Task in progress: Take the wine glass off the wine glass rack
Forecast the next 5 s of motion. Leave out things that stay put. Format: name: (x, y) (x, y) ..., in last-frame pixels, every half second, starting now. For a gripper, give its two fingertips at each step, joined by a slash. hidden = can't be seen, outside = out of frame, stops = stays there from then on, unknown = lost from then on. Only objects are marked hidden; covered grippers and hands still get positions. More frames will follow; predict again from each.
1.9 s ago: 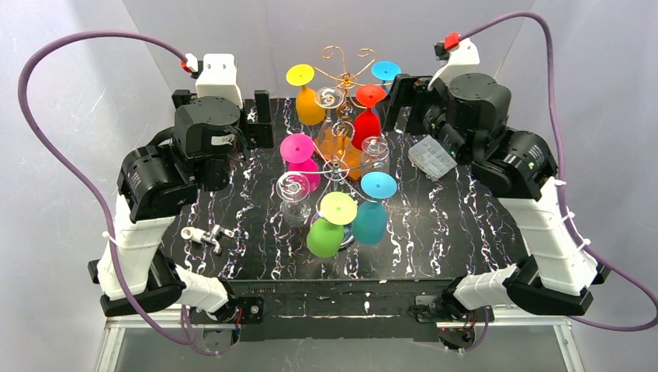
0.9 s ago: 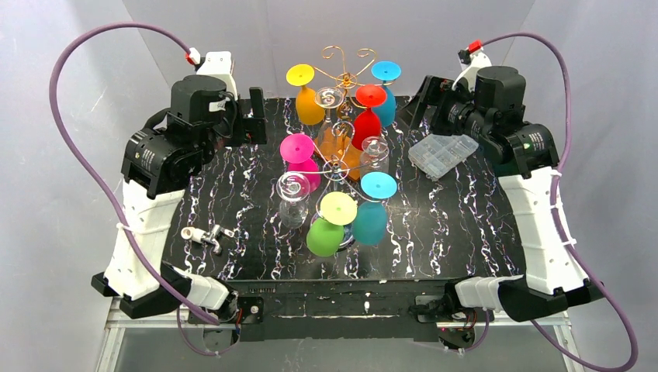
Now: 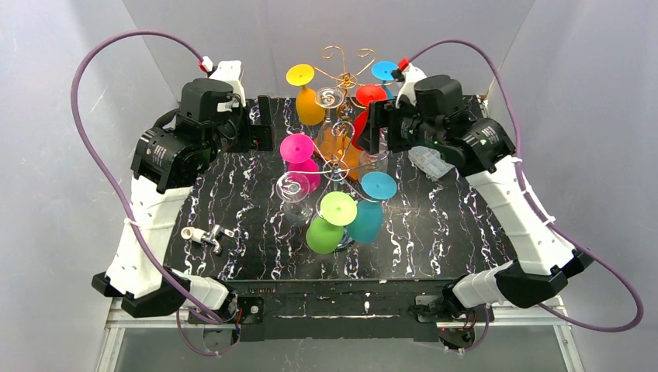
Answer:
robot's right gripper: (358, 140)/(386, 136) (358, 143)/(390, 133) (358, 150)/(386, 138) (363, 147)/(385, 138) (362, 148)/(388, 137) (359, 152)/(387, 140) (361, 149)/(384, 140) (364, 147)/(387, 139) (371, 145)/(394, 137) (372, 149)/(395, 141) (369, 154)/(391, 145)

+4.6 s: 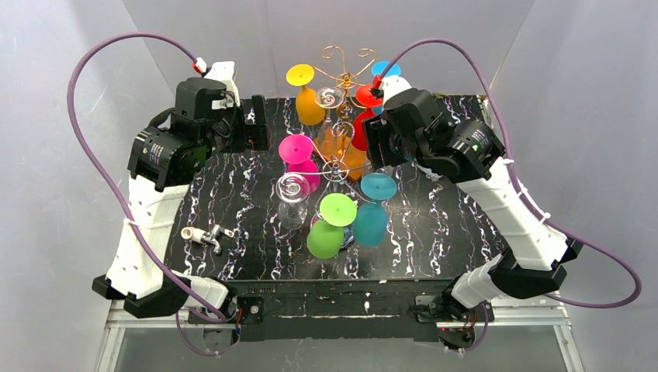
clear wine glass: (378, 161) (372, 162) (367, 162) (364, 157) (366, 151) (374, 145) (385, 136) (397, 132) (411, 136) (417, 141) (411, 135)
robot's left gripper: (229, 135)/(269, 133) (230, 135)/(269, 134) (230, 135)/(270, 134) (232, 136)/(271, 135) (232, 136)/(272, 136) (239, 136)/(277, 137) (265, 120)/(299, 120) (316, 110)/(346, 107) (336, 116)/(366, 115) (340, 121)/(369, 120) (355, 121)/(377, 111)
robot's right gripper: (370, 154)/(392, 145) (366, 156)/(387, 146) (359, 154)/(380, 144) (353, 148)/(374, 139) (355, 140)/(377, 131) (364, 134)/(387, 126) (374, 127)/(399, 120) (390, 118)/(417, 113) (407, 123)/(435, 118) (412, 127)/(440, 124) (407, 113)/(434, 111)

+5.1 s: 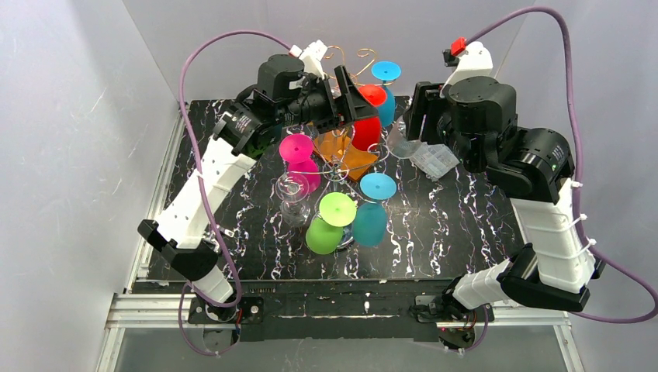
clear wine glass: (410, 134) (407, 123) (404, 118) (405, 115) (402, 111) (395, 106) (395, 96) (381, 88) (359, 92) (341, 100) (331, 103)
robot's left gripper: (355, 120)/(377, 112) (369, 123)/(386, 106) (376, 119)/(386, 97) (379, 114)/(385, 90) (378, 117)/(383, 92) (380, 110)/(382, 89) (379, 92)/(378, 81) (365, 83)/(363, 76) (348, 85)/(347, 83) (337, 95)/(337, 94) (329, 95)/(329, 94)
robot's right gripper: (407, 113)/(435, 111) (408, 100)/(435, 100) (410, 93)/(437, 95) (414, 88)/(440, 91) (414, 84)/(440, 88) (405, 79)/(429, 85) (410, 68)/(429, 77) (397, 61)/(410, 72) (369, 72)/(382, 81) (349, 76)/(367, 85) (342, 79)/(369, 87)

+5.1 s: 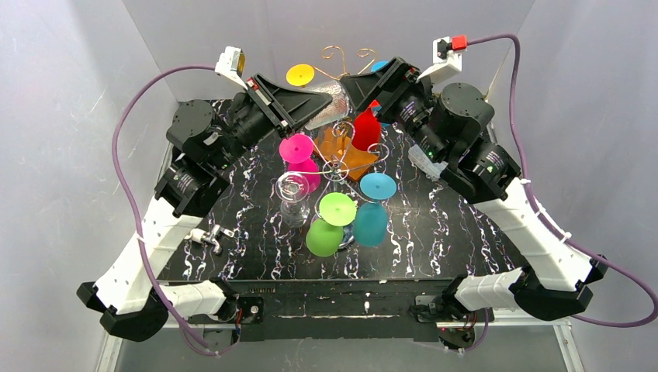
clear wine glass: (329, 103) (307, 96) hidden hidden (231, 134) (234, 149) stops
robot's left gripper: (330, 96)/(330, 94) (306, 90)/(308, 89) (249, 78)/(253, 77) (229, 109)/(232, 108) (239, 138)/(241, 137) (242, 149)/(244, 147) (242, 148)/(244, 147) (242, 151)/(244, 150) (236, 153)/(249, 147) (230, 146)/(252, 136) (219, 131)/(248, 117)
robot's right gripper: (343, 79)/(369, 86) (338, 90)/(367, 92) (346, 107)/(379, 105) (375, 122)/(410, 120) (383, 127)/(419, 126) (379, 128)/(415, 126) (376, 129)/(412, 127) (375, 130)/(410, 128) (373, 131)/(409, 128) (367, 133)/(402, 129) (368, 145)/(402, 137)

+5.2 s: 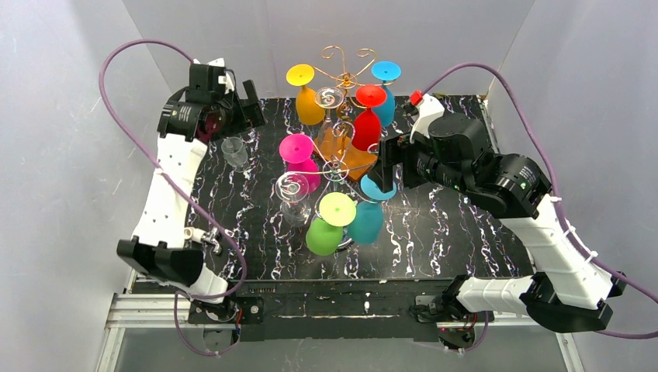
robot's left gripper: (229, 131)/(262, 120) (227, 145)/(262, 135) (228, 149)/(263, 140) stops
robot's right gripper: (369, 173)/(401, 161) (364, 182)/(395, 171) (363, 179)/(394, 168) (360, 187)/(391, 174) (358, 189)/(389, 176) (362, 187)/(389, 175) (362, 188)/(389, 176) (366, 192)/(392, 179) (363, 192)/(389, 179) (357, 184)/(384, 172) (356, 173)/(384, 164)

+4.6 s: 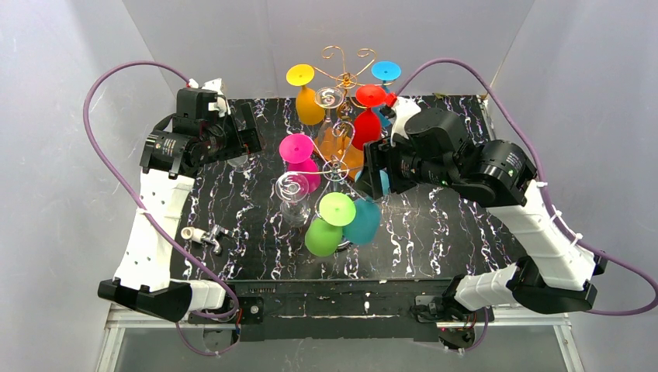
blue wine glass: (365, 208) (363, 198) (371, 194) (386, 187) (411, 167) (436, 147) (423, 129) (407, 117) (398, 108) (389, 102) (379, 95)
robot's left gripper: (230, 151)/(264, 143) (230, 150)/(264, 142) (232, 149)/(266, 141) (240, 141)/(273, 133) (257, 123)/(286, 114) (302, 108)/(327, 100) (347, 116)/(369, 108) (368, 122)/(385, 110) (368, 114)/(375, 99) (369, 112)/(369, 96) (353, 85)/(350, 81)
robot's right gripper: (358, 184)/(384, 173) (356, 174)/(384, 164) (361, 168)/(390, 159) (376, 171)/(407, 162) (394, 154)/(428, 147) (411, 131)/(448, 127) (450, 119)/(488, 119) (432, 102)/(466, 104) (424, 89)/(455, 92) (424, 81)/(453, 87) (429, 68)/(447, 76)

